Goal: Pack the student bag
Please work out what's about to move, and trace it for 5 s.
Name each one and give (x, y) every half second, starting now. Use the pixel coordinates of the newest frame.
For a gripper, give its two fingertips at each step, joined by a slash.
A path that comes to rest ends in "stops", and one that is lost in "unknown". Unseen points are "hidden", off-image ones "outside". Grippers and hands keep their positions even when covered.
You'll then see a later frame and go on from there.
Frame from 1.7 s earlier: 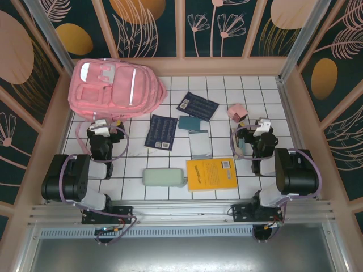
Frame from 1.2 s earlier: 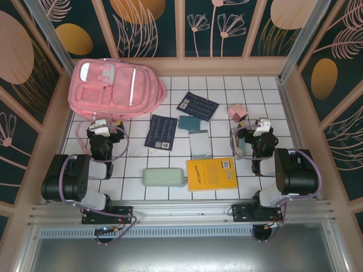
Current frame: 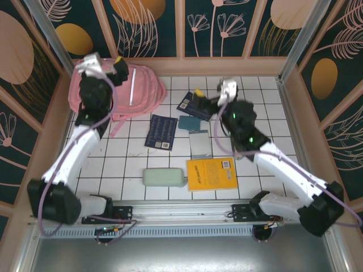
pink backpack: (115, 90) (115, 90) (117, 90) (122, 87) (128, 83) (134, 86) (140, 91) (146, 96) (147, 96) (148, 95) (151, 94)
robot's left gripper: (96, 65)/(118, 59) (122, 78)/(137, 72) (134, 82)/(142, 77) (141, 83)/(142, 83) (128, 61)/(129, 61) (137, 62)/(137, 62) (147, 68)/(147, 68) (149, 67)/(149, 67) (149, 67)/(151, 66) (132, 88)/(139, 86) (141, 118)/(147, 116)
robot's right gripper: (198, 90)/(221, 84) (222, 90)/(234, 96) (200, 94)/(215, 98) (197, 97)/(205, 99) (193, 91)/(201, 92) (180, 88)/(190, 89) (192, 80)/(200, 85) (191, 98)/(202, 104) (187, 93)/(187, 93) (187, 90)/(188, 91) (186, 87)/(187, 88)

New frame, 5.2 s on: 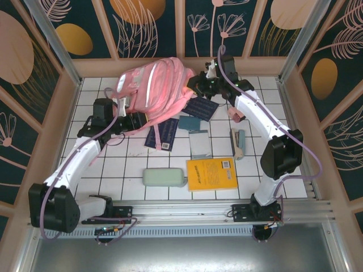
robot's left gripper: (140, 120)/(147, 118) (140, 127)/(147, 126) (143, 127)/(151, 126) (137, 120)/(147, 120) (135, 117)/(146, 117) (130, 111)/(143, 111) (134, 115)/(145, 115) (141, 120)/(146, 120) (140, 117)/(149, 116) (143, 120)/(150, 119) (143, 125)/(152, 125)
robot's right gripper: (186, 86)/(187, 87) (186, 84)/(187, 85) (181, 81)/(182, 83) (177, 83)/(178, 83) (176, 82)/(177, 83) (172, 82)/(173, 83) (170, 83)/(172, 83) (174, 80)/(175, 81) (178, 77)/(178, 78) stops

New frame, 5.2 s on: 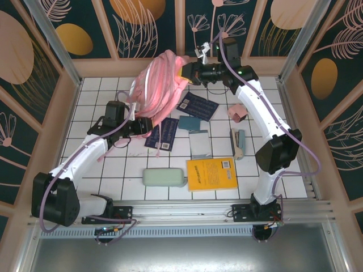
pink backpack: (157, 91) (154, 92) (152, 92) (152, 92) (151, 92) (151, 92) (149, 92) (145, 92) (142, 92) (136, 92) (128, 93)
robot's left gripper: (145, 125)/(152, 124) (141, 119)/(149, 116) (144, 131)/(149, 127) (146, 125)/(149, 121) (145, 127)/(148, 123) (145, 122)/(148, 118) (147, 122)/(147, 121) (144, 115)/(144, 115) (144, 112)/(144, 112) (142, 110)/(142, 109) (139, 112)/(140, 111)
robot's right gripper: (178, 75)/(179, 76) (177, 76)/(178, 77) (178, 78)/(179, 79) (178, 78)/(179, 79) (177, 78)/(178, 79) (176, 78)/(177, 79) (172, 79)/(173, 80) (170, 85)/(172, 85) (164, 89)/(166, 89) (159, 95)/(160, 95) (151, 99)/(152, 100)

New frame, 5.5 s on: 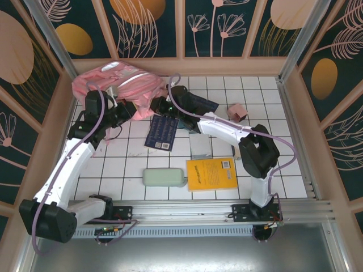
pink backpack: (119, 93) (121, 104) (128, 107) (131, 107) stops
robot's left gripper: (135, 107)/(136, 107) (145, 130)/(145, 130) (154, 134)/(154, 134) (163, 126)/(171, 123) (139, 117)/(152, 112) (135, 123)/(148, 118) (130, 133)/(143, 121) (136, 108)/(149, 103) (147, 108)/(158, 107) (152, 111)/(152, 111) (145, 100)/(145, 100)
robot's right gripper: (151, 106)/(152, 106) (160, 131)/(169, 132) (175, 125)/(183, 125) (186, 119)/(193, 119) (163, 143)/(170, 140) (162, 140)/(167, 138) (164, 139)/(164, 139) (163, 138)/(163, 138) (162, 138)/(163, 138) (162, 138)/(162, 138) (170, 131)/(170, 131)

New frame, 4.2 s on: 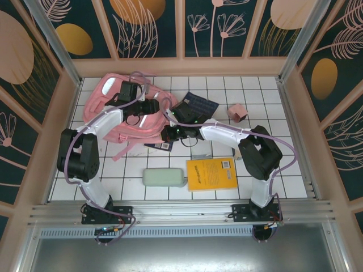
pink backpack: (130, 109) (130, 108) (130, 110) (125, 112) (117, 110) (114, 108) stops
robot's left gripper: (150, 108)/(158, 107) (150, 108)/(150, 108) (143, 99)/(144, 99) (137, 94)/(147, 92) (130, 121)/(137, 111) (137, 137)/(139, 127) (138, 133)/(138, 132) (133, 127)/(133, 126) (136, 135)/(139, 126) (142, 134)/(143, 127) (142, 131)/(142, 131)
robot's right gripper: (162, 138)/(163, 138) (163, 137)/(163, 137) (172, 129)/(173, 129) (167, 134)/(167, 134) (152, 134)/(152, 134) (147, 136)/(147, 136) (148, 136)/(148, 136) (155, 135)/(155, 135) (157, 135)/(157, 135) (151, 135)/(151, 135) (152, 136)/(152, 136)

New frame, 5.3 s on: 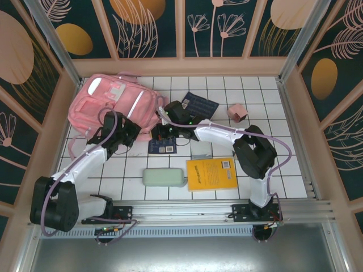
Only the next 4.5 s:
robot's left gripper: (139, 129)/(139, 129) (131, 126)/(134, 119) (134, 134)/(138, 126) (132, 129)/(138, 121) (129, 117)/(130, 117) (122, 109)/(122, 109) (114, 106)/(115, 104) (130, 138)/(134, 129) (133, 134)/(135, 129) (132, 129)/(132, 129)
robot's right gripper: (152, 136)/(152, 136) (159, 136)/(159, 136) (152, 136)/(152, 136) (150, 137)/(150, 137) (148, 135)/(148, 135) (152, 134)/(152, 134) (161, 137)/(161, 137) (157, 135)/(157, 135) (155, 137)/(155, 137) (158, 135)/(158, 135)

